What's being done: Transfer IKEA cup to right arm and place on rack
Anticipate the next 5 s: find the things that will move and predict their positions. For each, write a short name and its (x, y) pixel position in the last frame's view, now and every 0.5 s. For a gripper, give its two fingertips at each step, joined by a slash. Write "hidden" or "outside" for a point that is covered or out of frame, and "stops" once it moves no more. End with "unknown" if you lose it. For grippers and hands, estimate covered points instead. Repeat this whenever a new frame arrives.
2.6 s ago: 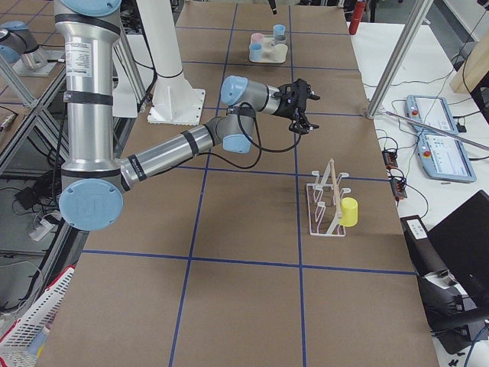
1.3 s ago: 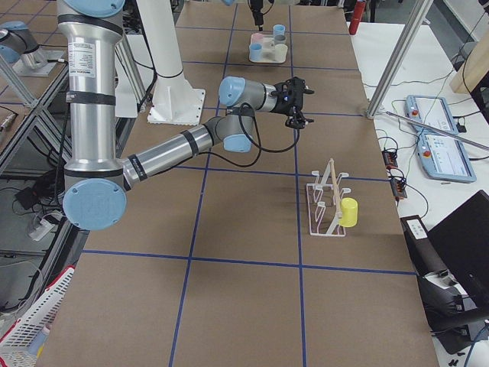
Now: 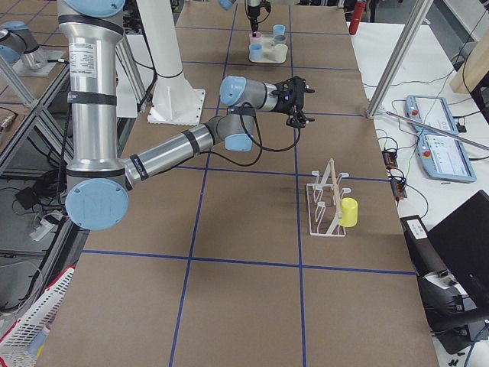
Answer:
pink cup: (256, 41) (266, 28) (275, 15) (285, 3) (298, 5) (294, 15) (290, 22) (287, 23) (285, 23) (284, 25) (288, 28)
robot's left gripper: (254, 36)/(254, 37) (257, 22)/(257, 22) (264, 7)/(264, 7) outside (295, 3)/(295, 3) (295, 14)/(295, 14) (283, 30)/(284, 29) (275, 34)/(275, 34) (276, 32)/(276, 32) (280, 30)/(280, 30) (283, 33)/(284, 32)
robot's right gripper: (314, 93)/(313, 119) (313, 93)/(313, 119) (313, 95)/(312, 121) (311, 94)/(310, 119) (308, 87)/(307, 113) (307, 76)/(305, 102) (300, 64)/(297, 90) (290, 51)/(287, 76) (279, 38)/(275, 61) (280, 33)/(276, 55) (282, 31)/(277, 52)

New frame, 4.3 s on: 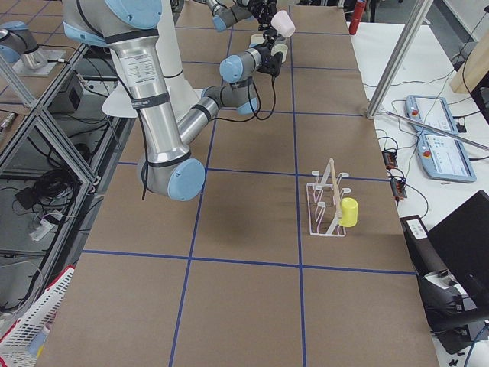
pink cup: (283, 24) (286, 27) (290, 30) (289, 34) (286, 38) (283, 43) (281, 44) (279, 45) (277, 46) (282, 46) (287, 46)
robot's left gripper: (279, 30)/(279, 30) (283, 32)/(283, 32) (286, 35)/(286, 35) (284, 41)/(284, 40) (280, 44)/(280, 43) (276, 46)/(276, 45) (272, 48)/(273, 48) (271, 51)/(272, 50) (270, 51)/(271, 51) (267, 54)/(273, 43) (265, 56)/(273, 37)
robot's right gripper: (280, 35)/(276, 57) (281, 31)/(277, 52) (283, 32)/(278, 53) (283, 32)/(278, 53) (283, 33)/(278, 54) (283, 33)/(278, 54) (284, 34)/(278, 56) (284, 35)/(279, 56) (284, 37)/(279, 56) (284, 39)/(281, 55) (292, 36)/(288, 52)

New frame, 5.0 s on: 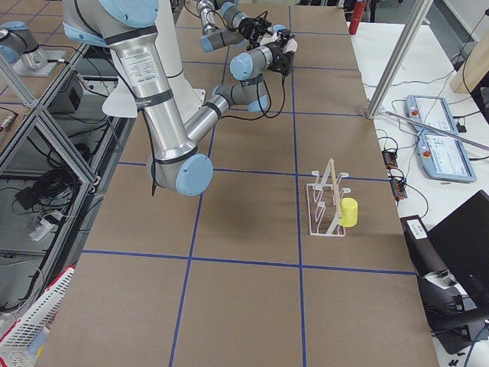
pink cup: (287, 46) (309, 53) (327, 64) (345, 75) (363, 100) (376, 127) (382, 156) (377, 169) (367, 174) (357, 179) (354, 181)
robot's left gripper: (265, 56)/(274, 36) (269, 55)/(274, 35) (281, 42)/(283, 27) (297, 27)/(300, 19) (301, 19)/(304, 19) (298, 13)/(300, 16) (294, 10)/(295, 14) stops
robot's right gripper: (293, 36)/(289, 53) (313, 43)/(310, 61) (332, 56)/(331, 74) (351, 66)/(350, 83) (371, 91)/(371, 106) (388, 121)/(389, 133) (397, 149)/(398, 162) (386, 164)/(387, 176) (372, 169)/(374, 181) (364, 172)/(366, 184) (361, 172)/(362, 184)

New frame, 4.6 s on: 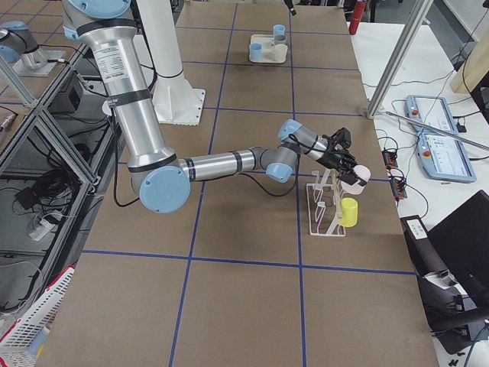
pink cup: (355, 180) (353, 181) (351, 183) (350, 183) (349, 183) (347, 184) (346, 187) (344, 190) (341, 195) stops
robot's right gripper: (363, 172)/(365, 184) (360, 172)/(362, 184) (358, 175)/(359, 186) (356, 177)/(357, 189) (355, 178)/(356, 189) (354, 176)/(355, 188) (352, 181)/(353, 192) (351, 184)/(352, 195) (351, 183)/(352, 195) (356, 179)/(359, 194) (363, 161)/(366, 177)

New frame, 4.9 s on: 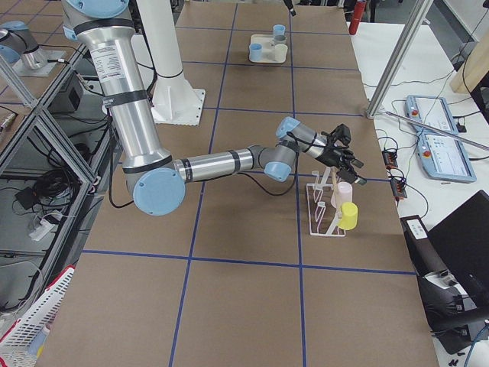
light blue cup: (255, 52) (255, 52) (255, 52) (255, 52) (255, 52) (255, 52) (255, 52) (255, 52) (255, 52) (258, 42) (264, 29)
robot's left gripper: (293, 11)/(295, 16) (293, 12)/(294, 17) (281, 17)/(283, 22) (270, 18)/(273, 24) (258, 30)/(262, 35) (253, 35)/(256, 42) (253, 38)/(256, 44) (254, 41)/(257, 47) (253, 46)/(255, 48) (253, 39)/(253, 39) (261, 23)/(261, 23)
robot's right gripper: (362, 168)/(365, 183) (362, 129)/(363, 149) (349, 101)/(348, 125) (335, 89)/(333, 115) (328, 85)/(326, 111) (325, 83)/(323, 109) stops

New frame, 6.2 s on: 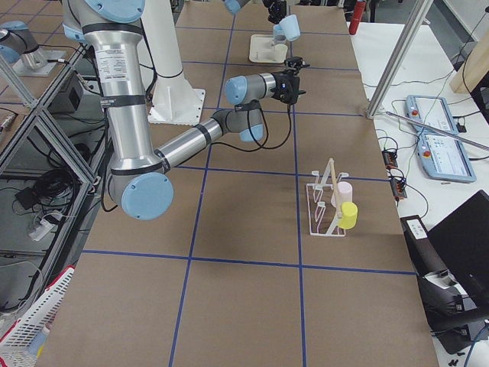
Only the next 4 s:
light blue cup: (290, 28) (283, 31) (281, 33) (282, 34) (284, 35) (285, 37) (286, 41) (286, 44) (284, 48)
robot's left gripper: (286, 29)/(286, 29) (279, 35)/(280, 34) (275, 40)/(275, 40) (277, 41)/(277, 40) (279, 41)/(279, 41) (281, 44)/(281, 44) (283, 46)/(283, 46) (281, 50)/(281, 50) (278, 53)/(279, 53)
robot's right gripper: (309, 66)/(305, 91) (302, 59)/(296, 82) (295, 47)/(288, 69) (289, 40)/(282, 60) stops

